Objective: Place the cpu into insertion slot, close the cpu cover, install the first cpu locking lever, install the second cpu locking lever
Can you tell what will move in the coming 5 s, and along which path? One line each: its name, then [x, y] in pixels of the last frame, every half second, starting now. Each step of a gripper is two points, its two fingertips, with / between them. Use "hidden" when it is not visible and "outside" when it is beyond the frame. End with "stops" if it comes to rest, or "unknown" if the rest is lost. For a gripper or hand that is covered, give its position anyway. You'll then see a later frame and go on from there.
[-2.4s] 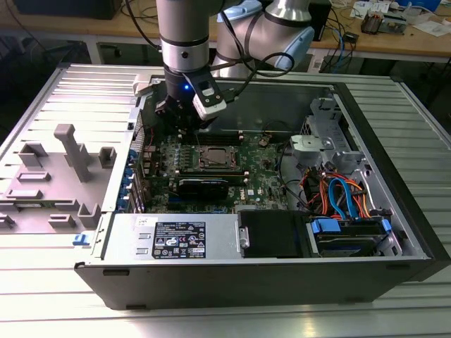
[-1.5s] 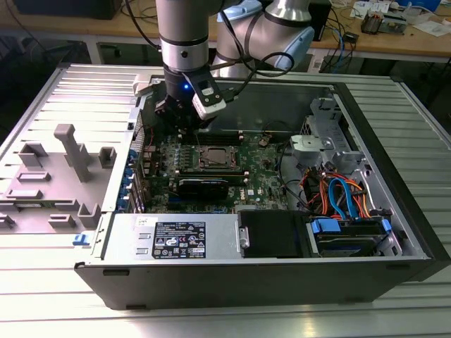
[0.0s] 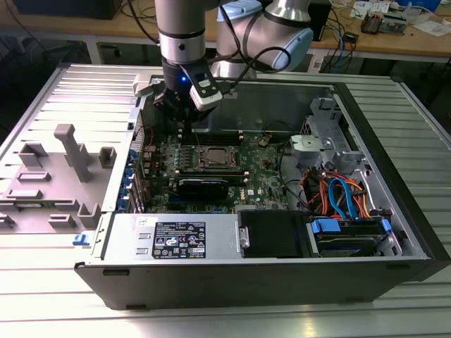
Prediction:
first metal CPU locking lever: [197, 139] [198, 138] [199, 138] [199, 137] [202, 138] [207, 139] [212, 139] stops
gripper: [188, 133]/[188, 133] [189, 131]/[188, 131] [190, 130]/[189, 130] [193, 130]/[192, 130] [199, 130]/[199, 130] [205, 130]/[204, 130] [206, 132]/[206, 132] [207, 134]/[207, 134] [210, 134]/[210, 134] stops

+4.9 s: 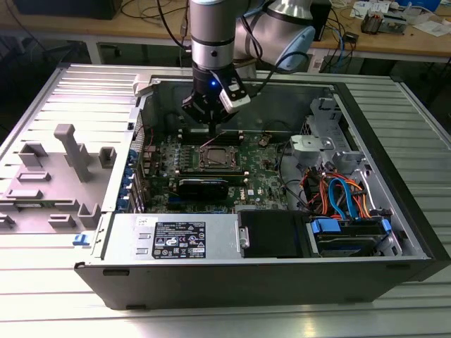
gripper: [212, 135]/[212, 135] [213, 135]/[213, 135] [215, 137]/[215, 137] [217, 138]/[217, 138] [220, 140]/[220, 140] [222, 142]/[222, 142] stops

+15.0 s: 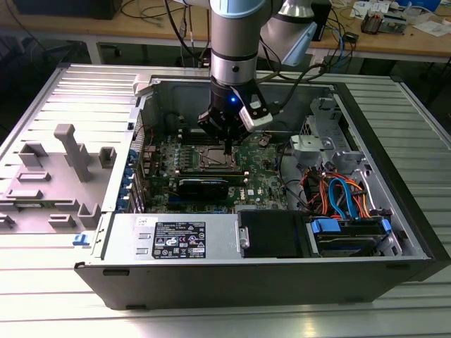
gripper: [228, 151]/[228, 151] [228, 151]/[228, 151] [228, 150]/[228, 150] [228, 149]/[228, 149] [228, 154]/[228, 154] [225, 157]/[225, 157] [222, 158]/[222, 158] stops

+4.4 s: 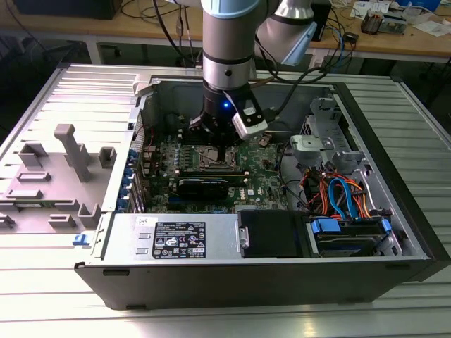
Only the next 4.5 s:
gripper: [221, 158]/[221, 158] [219, 159]/[219, 159] [218, 158]/[218, 158] [216, 159]/[216, 159] [212, 162]/[212, 162] [206, 163]/[206, 163] [205, 164]/[205, 164] [203, 165]/[203, 165] [202, 166]/[201, 166] [199, 166]/[199, 166]

